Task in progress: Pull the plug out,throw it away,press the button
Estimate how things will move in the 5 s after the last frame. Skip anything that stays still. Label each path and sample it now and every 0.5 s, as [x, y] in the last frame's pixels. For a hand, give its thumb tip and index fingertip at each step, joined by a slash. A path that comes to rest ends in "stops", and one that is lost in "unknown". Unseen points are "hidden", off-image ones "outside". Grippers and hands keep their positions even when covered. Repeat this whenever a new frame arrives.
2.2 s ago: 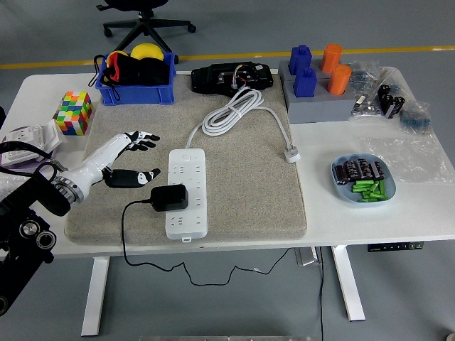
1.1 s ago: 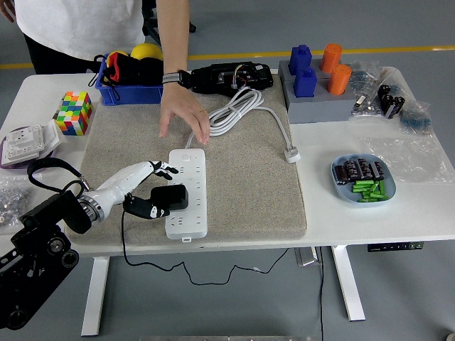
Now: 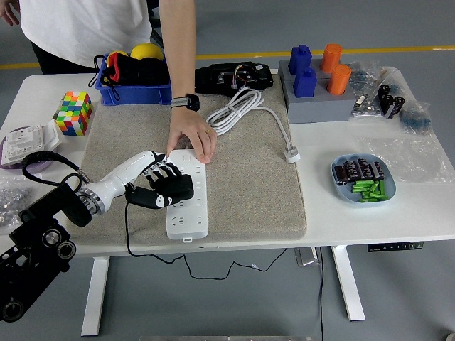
black power adapter plug: [174, 188] [151, 156] [138, 164] [136, 169] [132, 170] [132, 170] [132, 170] [132, 170] hidden [132, 170] [132, 170]
white and black robot hand: [177, 200]/[181, 174] [156, 167]/[155, 143] [144, 173]/[141, 151] [151, 175]/[147, 140] [173, 160]/[172, 118] [183, 156]/[191, 143] [178, 150]/[191, 154] [177, 153]/[190, 157] [176, 151]/[190, 155] [167, 126]/[179, 125] [129, 112]/[134, 98]
human hand with watch on the right: [168, 156]/[202, 161] [176, 149]/[203, 161] [183, 146]/[208, 156] [184, 146]/[205, 153] [184, 146]/[205, 153] [184, 146]/[205, 153] [184, 146]/[205, 153] [184, 147]/[205, 154] [184, 147]/[205, 154] [184, 145]/[205, 154] [123, 94]/[138, 104]
human hand on the left: [21, 13]/[18, 23] [9, 21]/[20, 30] [15, 20]/[18, 28] [15, 21]/[18, 29] [15, 22]/[18, 30] [15, 24]/[18, 31] [14, 24]/[18, 31] [14, 24]/[18, 32] [14, 26]/[18, 33] [14, 26]/[18, 33] outside

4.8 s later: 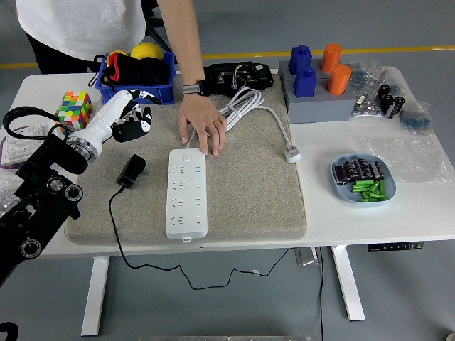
white and black robot hand: [148, 107]/[161, 102] [100, 119]/[93, 92] [70, 112]/[58, 89] [60, 109]/[45, 84] [60, 109]/[45, 85] [55, 107]/[39, 84] [54, 108]/[38, 86] [57, 107]/[41, 86] [57, 107]/[41, 86] [57, 106]/[41, 85] [61, 104]/[46, 82]
human hand with watch on the right: [185, 143]/[205, 154] [31, 22]/[38, 28] outside outside outside outside outside outside outside outside outside

